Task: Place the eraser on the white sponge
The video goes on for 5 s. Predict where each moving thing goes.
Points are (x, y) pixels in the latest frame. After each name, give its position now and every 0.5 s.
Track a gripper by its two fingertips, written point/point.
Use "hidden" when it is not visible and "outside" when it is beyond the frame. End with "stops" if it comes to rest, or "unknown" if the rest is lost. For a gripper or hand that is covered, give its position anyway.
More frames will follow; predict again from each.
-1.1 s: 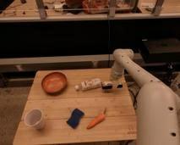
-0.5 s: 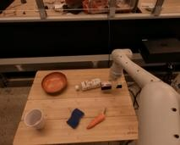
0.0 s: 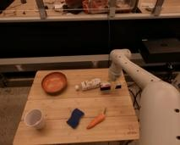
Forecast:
black and white eraser: (111, 86) (110, 86) (108, 87) (107, 88) (106, 89) (105, 90) (102, 91) (100, 92) (98, 93) (96, 94) (94, 95)
robot's right gripper: (110, 88)/(108, 84) (110, 89)/(108, 84) (109, 90)/(107, 84) (105, 88)/(105, 86) (105, 89)/(105, 88) (104, 91)/(103, 89) (101, 91)/(100, 89) (99, 92)/(98, 90) (98, 95)/(95, 89) (95, 94)/(94, 91) (92, 95)/(91, 92)

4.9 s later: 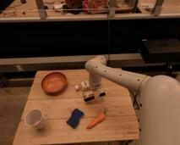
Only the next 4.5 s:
black and white eraser: (94, 95) (92, 96) (89, 98) (87, 100) (84, 102) (82, 105) (80, 107) (79, 109) (78, 109) (77, 111)
robot's right gripper: (93, 95)/(92, 92) (90, 96)/(89, 93) (88, 97)/(86, 95) (86, 99)/(84, 97) (84, 101)/(82, 99) (81, 104)/(80, 101) (80, 107)/(78, 105) (78, 108)/(76, 106) (77, 109)/(75, 106) (78, 113)/(72, 105)

